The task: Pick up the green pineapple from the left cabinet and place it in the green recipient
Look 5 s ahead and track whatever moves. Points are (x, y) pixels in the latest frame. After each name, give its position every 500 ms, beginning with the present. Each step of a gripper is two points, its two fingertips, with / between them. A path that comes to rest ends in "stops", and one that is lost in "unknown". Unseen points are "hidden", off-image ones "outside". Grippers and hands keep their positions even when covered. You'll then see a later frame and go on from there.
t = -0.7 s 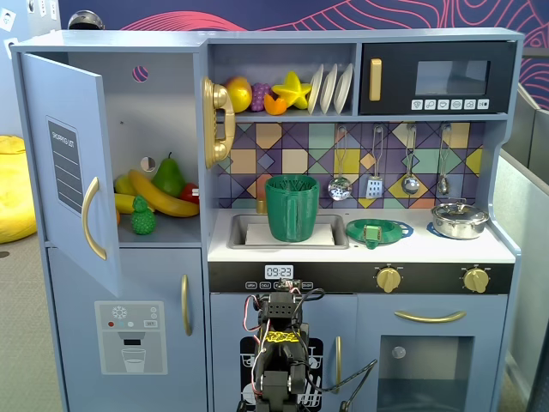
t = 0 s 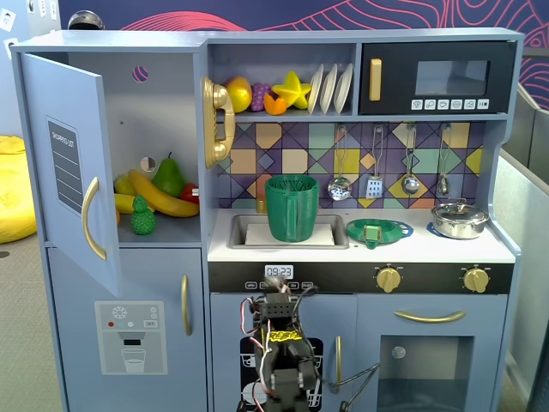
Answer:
green toy pineapple: (142, 216) (142, 216) (142, 216) (142, 216) (142, 216) (144, 216) (150, 215) (172, 202) (232, 174) (279, 160) hidden
gripper: (288, 370)/(288, 370) (231, 261)/(217, 266) (185, 228)/(164, 237) (174, 222)/(150, 231) (169, 218)/(146, 228) (162, 217)/(139, 226) (151, 216)/(143, 219) (166, 203)/(160, 209) (256, 173)/(248, 176) (292, 147)/(284, 148) (300, 151)/(293, 152)

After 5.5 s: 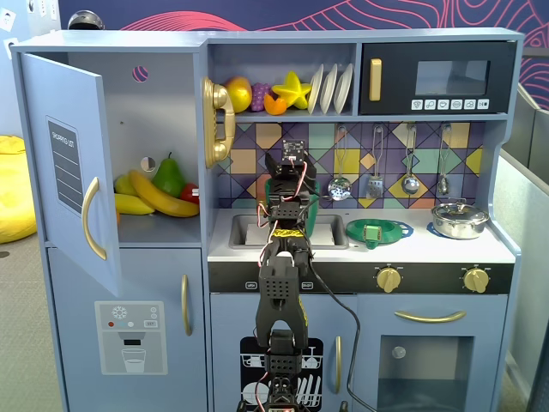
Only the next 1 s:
gripper: (305, 152)/(280, 153) (302, 205)/(281, 208) (300, 343)/(287, 344)

